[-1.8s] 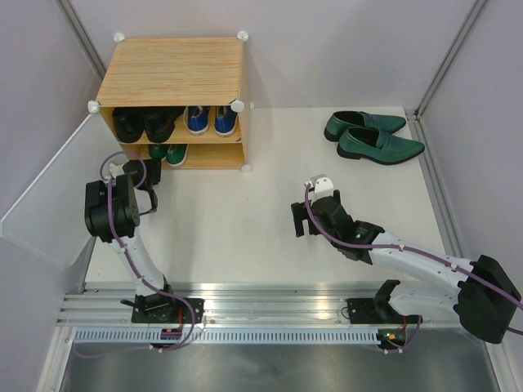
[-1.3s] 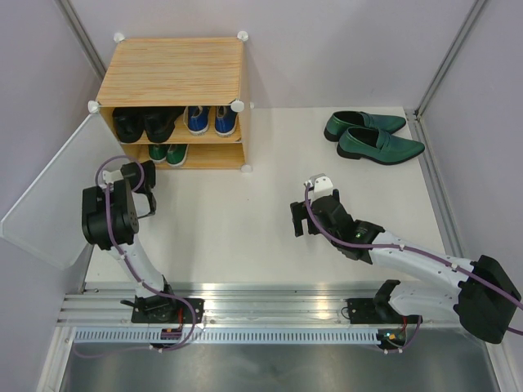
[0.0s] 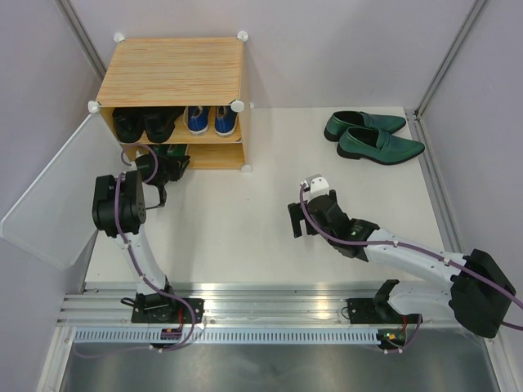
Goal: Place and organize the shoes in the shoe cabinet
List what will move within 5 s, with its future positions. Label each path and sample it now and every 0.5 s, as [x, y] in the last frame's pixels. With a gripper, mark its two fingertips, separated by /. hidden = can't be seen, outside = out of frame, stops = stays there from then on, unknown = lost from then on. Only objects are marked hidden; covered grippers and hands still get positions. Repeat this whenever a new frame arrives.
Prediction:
green leather loafer: [364, 126] [364, 126] [364, 126] [364, 126] [364, 126] [364, 126] [365, 126] [343, 143] [287, 198] [263, 243] [261, 243]
green leather loafer: [379, 146] [379, 146] [379, 146] [379, 146] [379, 146] [379, 146] [379, 148] [379, 153] [377, 157] stops
robot's left gripper: [188, 159]/[188, 157] [175, 162]/[177, 157] [183, 153]/[185, 148] [201, 167]/[207, 157] [196, 177]/[212, 174] [192, 189]/[211, 192] [191, 191]/[211, 193] [179, 188]/[200, 188] [167, 187]/[191, 186] [160, 188]/[188, 185] [194, 194]/[218, 198]
robot's right gripper: [294, 221]/[319, 211] [293, 220]/[319, 211] [293, 221]/[319, 211] [305, 205]/[333, 201] [333, 163]/[361, 171] [328, 105]/[350, 108] [329, 121]/[342, 120] [312, 133]/[312, 133] [260, 210]/[260, 210] [228, 278]/[238, 259] [265, 243]/[286, 224]

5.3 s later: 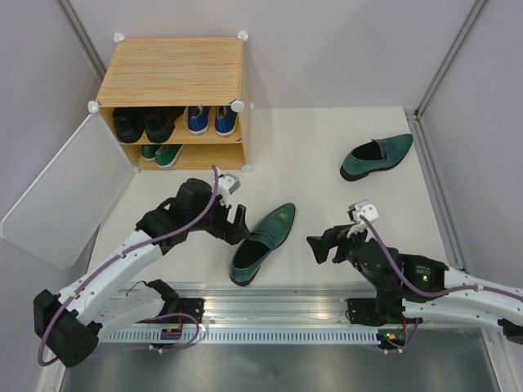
green leather loafer: [261, 243] [261, 243] [261, 243] [241, 234] [212, 218] [198, 183] [200, 163] [199, 156] stops
robot's left gripper: [227, 220]/[248, 232] [233, 237]/[250, 248] [242, 246]/[242, 246] [222, 230]/[222, 230] [194, 219]/[194, 219] [185, 188]/[185, 188] [190, 163]/[190, 163] [181, 153]/[181, 153] [183, 155]/[195, 152] [167, 166]/[188, 159] [177, 183]/[199, 179]
robot's right gripper: [307, 237]/[332, 227] [317, 230]/[343, 223] [320, 228]/[346, 223] [320, 229]/[346, 223] stops

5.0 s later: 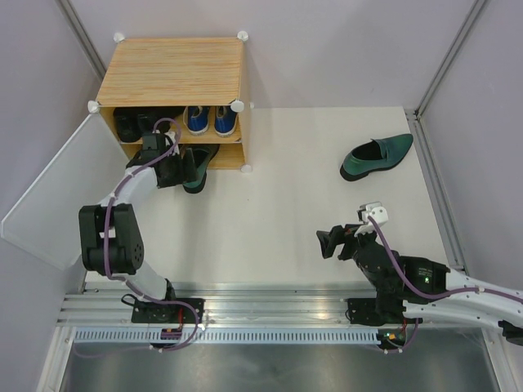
green leather loafer: [200, 158] [200, 158] [200, 158] [199, 156] [197, 154] [197, 153] [198, 152] [198, 152] [198, 152] [198, 152] [200, 147]
robot's left gripper: [176, 183]/[199, 179] [182, 178]/[206, 177] [191, 175]/[193, 175] [192, 171]/[192, 171] [190, 166]/[190, 166] [191, 164]/[191, 164] [188, 160]/[195, 159] [182, 166]/[202, 159] [181, 170]/[201, 163] [186, 182]/[189, 181] [192, 171]/[194, 170]

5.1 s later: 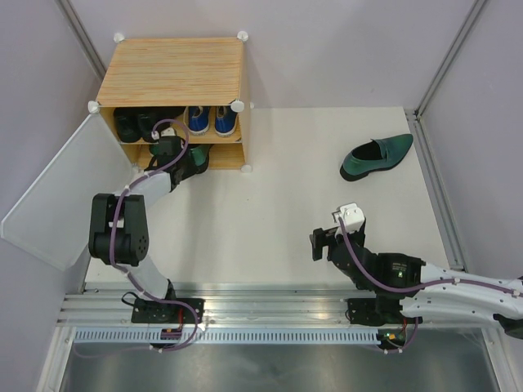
robot's left gripper: [193, 169]/[194, 168] [193, 165]/[195, 164] [178, 166]/[192, 159] [172, 169]/[180, 164] [171, 163]/[180, 155] [180, 160]/[186, 149] [169, 162]/[174, 150] [165, 163]/[170, 150] [161, 162]/[167, 145] [162, 165]/[176, 152] [169, 172]/[192, 168]
robot's right gripper: [311, 235]/[338, 227] [310, 237]/[337, 228] [310, 236]/[338, 227] [310, 236]/[337, 228] [310, 236]/[337, 228] [311, 236]/[339, 227] [313, 230]/[341, 224] [314, 229]/[343, 223] [316, 220]/[345, 216] [341, 149]/[367, 156] [338, 148]/[360, 150]

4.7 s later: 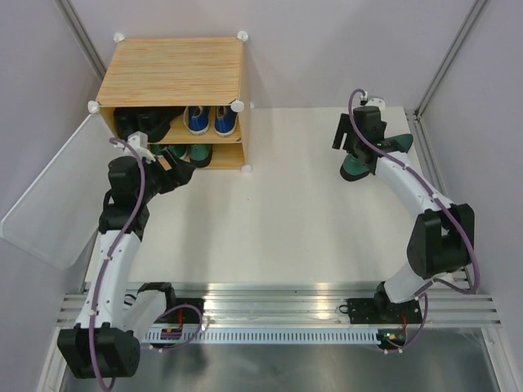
green leather loafer: [377, 157] [375, 157] [340, 173] [285, 211] [248, 237] [245, 236] [239, 227] [233, 209] [231, 192] [229, 185] [225, 184]
robot's left gripper: [172, 172]/[192, 165] [169, 173]/[192, 170] [165, 176]/[189, 172] [158, 178]/[183, 173] [158, 178]/[183, 173] [157, 178]/[182, 172] [151, 179]/[177, 172] [145, 181]/[172, 173] [148, 181]/[175, 174] stops
robot's right gripper: [340, 141]/[364, 145] [339, 156]/[358, 156] [331, 164]/[331, 164] [252, 261]/[252, 260] [249, 276]/[253, 256] [260, 275]/[261, 261] [252, 269]/[252, 269] [234, 247]/[234, 247] [227, 221]/[227, 221] [218, 211]/[218, 211] [214, 212]/[214, 212]

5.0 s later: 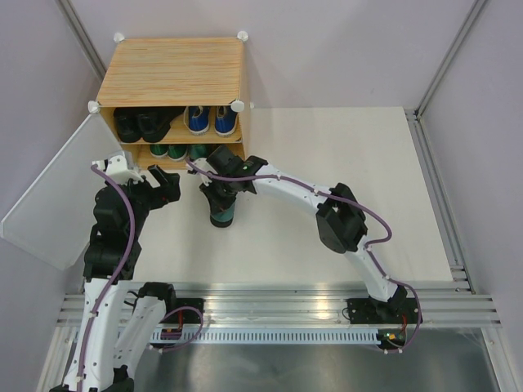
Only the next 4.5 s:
green leather loafer: [224, 184] [225, 176] [226, 167] [224, 162] [225, 162] [225, 162] [226, 162] [226, 162] [226, 160] [228, 157]
robot's left gripper: [150, 181]/[177, 174] [150, 181]/[177, 174] [150, 181]/[178, 174] [152, 181]/[179, 174] [152, 181]/[179, 174] [157, 178]/[182, 173] [202, 210]/[210, 206] [216, 209]/[225, 205] [221, 182]/[231, 178] [215, 186]/[236, 180]
robot's right gripper: [214, 212]/[214, 212] [213, 205]/[213, 205] [218, 190]/[218, 190] [216, 181]/[219, 178] [210, 175]/[222, 163] [218, 173]/[231, 157] [285, 193]/[303, 183] [298, 196]/[318, 188] stops

